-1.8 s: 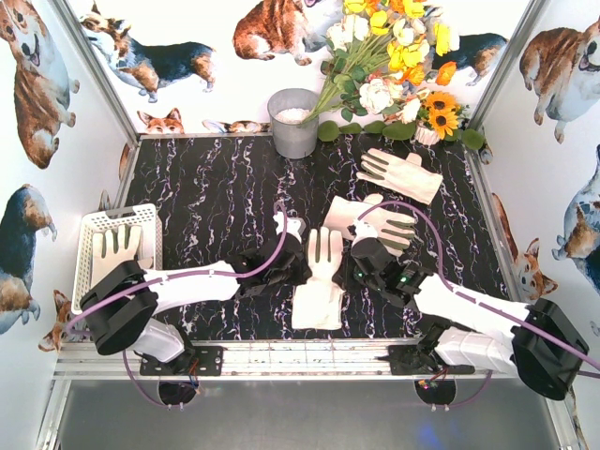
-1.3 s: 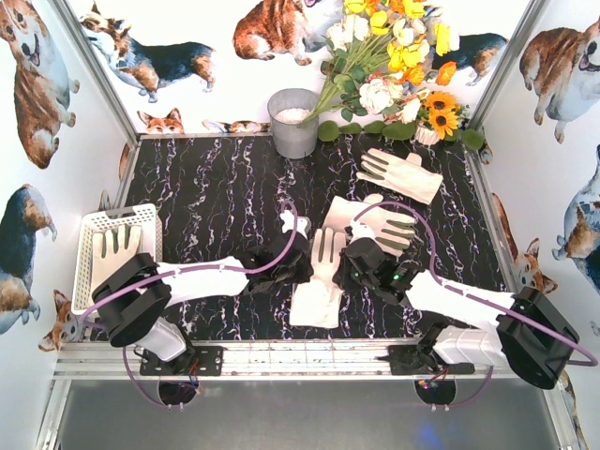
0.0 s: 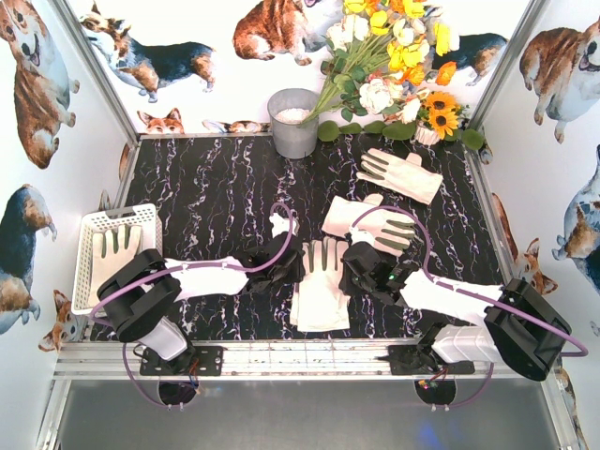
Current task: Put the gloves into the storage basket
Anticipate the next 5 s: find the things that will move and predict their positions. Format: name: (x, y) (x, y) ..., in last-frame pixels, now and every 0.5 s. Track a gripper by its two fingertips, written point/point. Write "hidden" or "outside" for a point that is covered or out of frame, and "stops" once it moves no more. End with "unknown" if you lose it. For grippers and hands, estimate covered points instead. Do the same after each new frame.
robot's left gripper: (299, 270)/(303, 270) (303, 271)/(306, 271) (306, 266)/(306, 266) (302, 264)/(302, 264) (303, 260)/(303, 260) (302, 262)/(302, 262) (297, 261)/(300, 261) (309, 253)/(312, 254) (313, 265)/(314, 265) stops
robot's right gripper: (342, 285)/(342, 285) (342, 285)/(342, 285) (343, 283)/(343, 283) (339, 281)/(339, 281) (338, 281)/(338, 281) (337, 282)/(337, 282) (335, 279)/(335, 279) (333, 278)/(333, 278) (332, 278)/(348, 277) (350, 267)/(372, 272) (338, 278)/(355, 286)

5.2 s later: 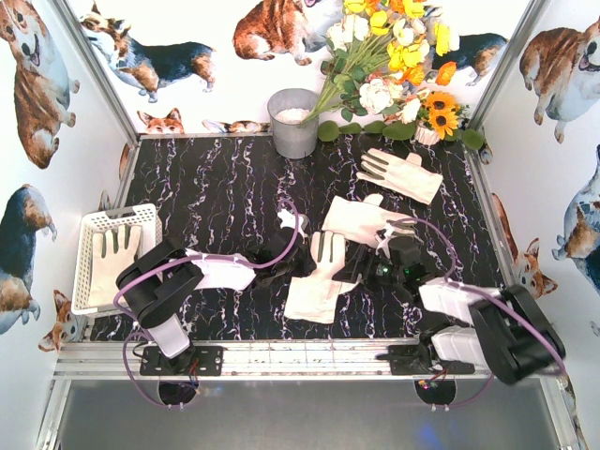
cream work glove: (317, 278) (315, 279) (314, 280) (320, 260) (312, 249) (310, 245) (308, 245) (305, 246) (289, 254) (246, 254) (201, 249)
robot's left gripper: (313, 265)/(315, 265) (312, 266)/(314, 267) (301, 267)/(310, 267) (278, 254)/(305, 257) (283, 248)/(303, 256) (304, 250)/(312, 261) (304, 248)/(306, 251) (302, 252)/(302, 252) (283, 261)/(283, 261) (246, 255)/(246, 255) (190, 254)/(191, 254)
robot's right gripper: (334, 278)/(346, 285) (326, 279)/(334, 284) (329, 282)/(330, 283) (331, 260)/(331, 260) (327, 249)/(327, 249) (326, 245)/(326, 245) (326, 245)/(326, 245) (324, 249)/(324, 249) (317, 257)/(324, 254) (326, 256)/(341, 249) (331, 260)/(347, 253)

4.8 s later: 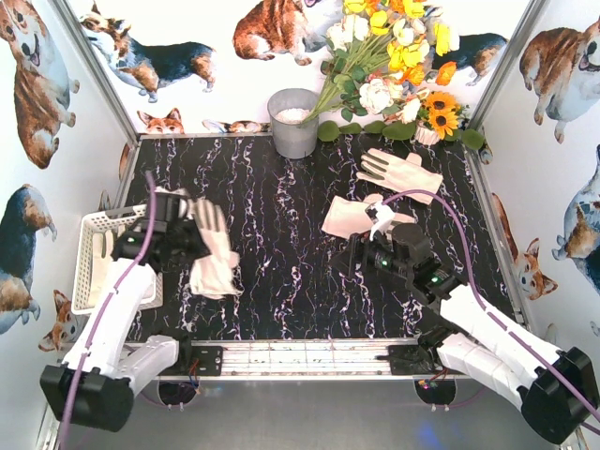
cream work glove: (211, 249) (181, 249) (156, 253) (145, 257) (135, 258) (129, 257) (125, 257) stops
robot's left gripper: (208, 252)/(209, 252) (163, 254)/(163, 253) (154, 255)/(155, 255) (135, 260)/(136, 260) (121, 259)/(122, 259) (117, 260)/(117, 260) (116, 259)/(116, 259) (116, 260)/(116, 260) (103, 266)/(119, 263) (86, 268)/(109, 259) (103, 271)/(106, 270)
robot's right gripper: (330, 260)/(345, 253) (334, 263)/(350, 255) (336, 265)/(352, 257) (336, 265)/(352, 257) stops

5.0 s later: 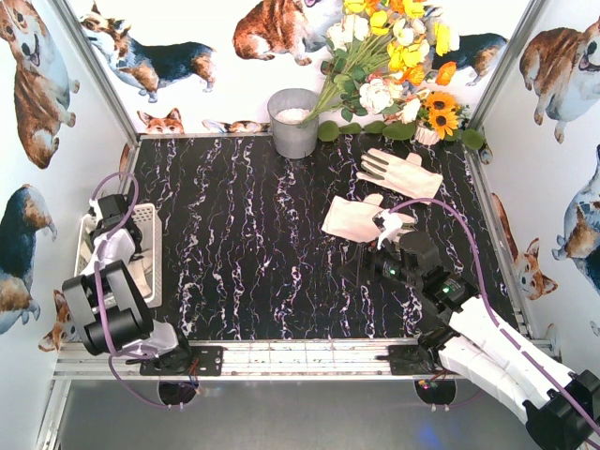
cream work glove: (124, 260) (131, 253) (145, 245) (158, 242) (162, 240) (165, 239) (164, 238) (164, 236) (168, 233) stops
white perforated storage basket: (118, 259) (125, 249) (141, 241) (156, 236) (161, 235) (161, 234) (161, 234) (163, 233) (169, 230) stops
cream work glove: (116, 265) (126, 255) (143, 247) (157, 243) (162, 241) (163, 241) (163, 241) (165, 239) (170, 237) stops
robot's left gripper: (103, 271)/(106, 270) (114, 261)/(114, 261) (136, 245)/(136, 245) (149, 240)/(149, 240) (139, 232)/(163, 239) (134, 219)/(165, 222) (146, 214)/(160, 212) (155, 219)/(159, 218) (171, 212)/(171, 212) (172, 211)/(172, 211) (156, 212)/(170, 213)

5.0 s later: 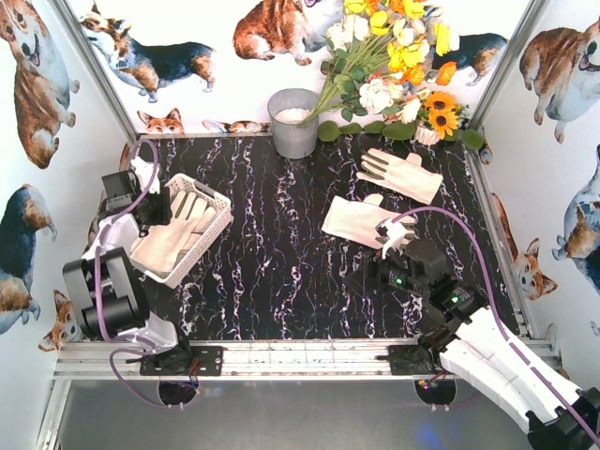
cream work glove: (169, 233) (168, 232) (167, 232) (167, 231) (169, 230) (174, 224) stops
robot's left gripper: (157, 212)/(170, 213) (150, 214)/(167, 213) (150, 216)/(168, 215) (150, 214)/(167, 213) (169, 213)/(169, 213) (182, 202)/(182, 202) (177, 206)/(182, 208) (160, 184)/(184, 190) (141, 181)/(176, 183) (136, 203)/(172, 201) (139, 204)/(175, 202)
robot's right gripper: (343, 279)/(358, 270) (345, 279)/(360, 270) (345, 281)/(360, 272) (343, 281)/(358, 272) (340, 276)/(355, 268) (336, 271)/(351, 262) (334, 268)/(349, 260) (341, 267)/(356, 258) (368, 250)/(391, 248) (381, 241)/(404, 244) (392, 242)/(410, 248)

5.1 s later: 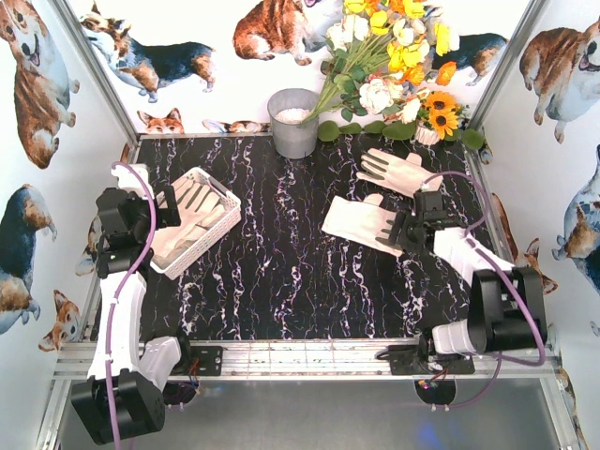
cream glove with grey palm patch: (367, 223) (367, 223) (365, 224) (360, 230) (361, 242) (355, 250) (347, 255) (332, 234) (325, 218) (328, 224) (321, 259)
robot's left gripper: (140, 204)/(175, 202) (143, 205)/(177, 204) (166, 201)/(200, 206) (281, 223)/(303, 252) (340, 221)/(357, 253) (363, 248)/(363, 249) (361, 252)/(361, 252) (336, 226)/(336, 226) (328, 213)/(328, 213) (331, 220)/(331, 220) (320, 249)/(320, 249)
robot's right gripper: (390, 242)/(408, 248) (389, 246)/(404, 251) (394, 251)/(394, 251) (380, 234)/(380, 234) (378, 234)/(378, 234) (378, 237)/(378, 237) (373, 225)/(396, 226) (358, 231)/(376, 234) (347, 224)/(350, 222) (348, 221)/(348, 221) (336, 253)/(336, 253)

